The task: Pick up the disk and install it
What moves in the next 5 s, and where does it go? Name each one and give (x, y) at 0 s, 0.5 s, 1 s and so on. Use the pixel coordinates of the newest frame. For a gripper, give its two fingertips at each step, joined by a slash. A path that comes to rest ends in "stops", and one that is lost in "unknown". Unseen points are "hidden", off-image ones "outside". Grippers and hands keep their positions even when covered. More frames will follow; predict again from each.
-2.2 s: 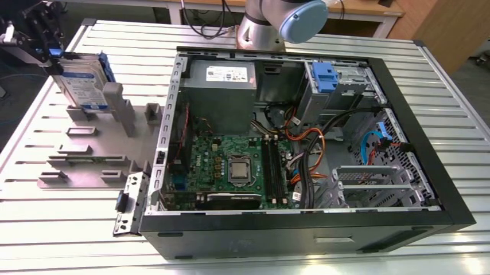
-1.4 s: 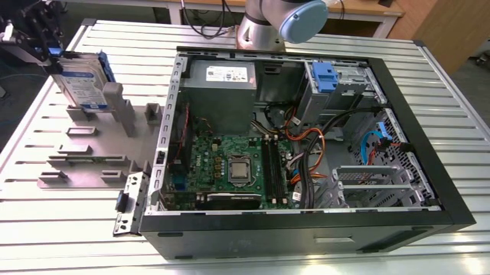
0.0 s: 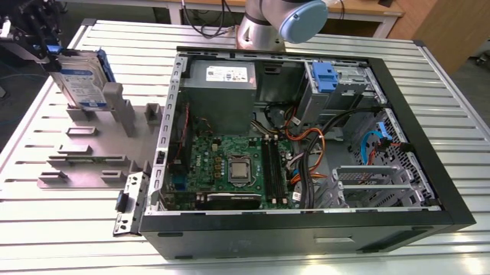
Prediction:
hard drive in blue caddy: (87, 79) (86, 79) (85, 78) (85, 77) (84, 76) (84, 75) (83, 74) (83, 73) stops
gripper: (64, 63)/(57, 71) (63, 62)/(57, 71) (63, 61)/(56, 70) (62, 60)/(56, 69) (61, 59)/(55, 68) (60, 57)/(54, 66) (60, 56)/(53, 65) (59, 55)/(53, 64) (58, 54)/(52, 63) stops

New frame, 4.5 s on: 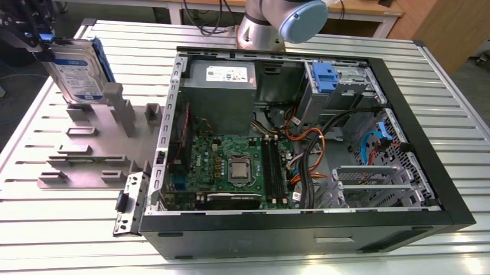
hard drive in blue caddy: (82, 71) (81, 70) (81, 69) (80, 67) (80, 66) (80, 66) (79, 65) (79, 64) stops
gripper: (58, 53)/(51, 62) (57, 51)/(50, 60) (56, 49)/(49, 58) (55, 48)/(48, 57) (55, 48)/(48, 56) (54, 47)/(47, 56) (54, 47)/(47, 55) (53, 45)/(47, 54) stops

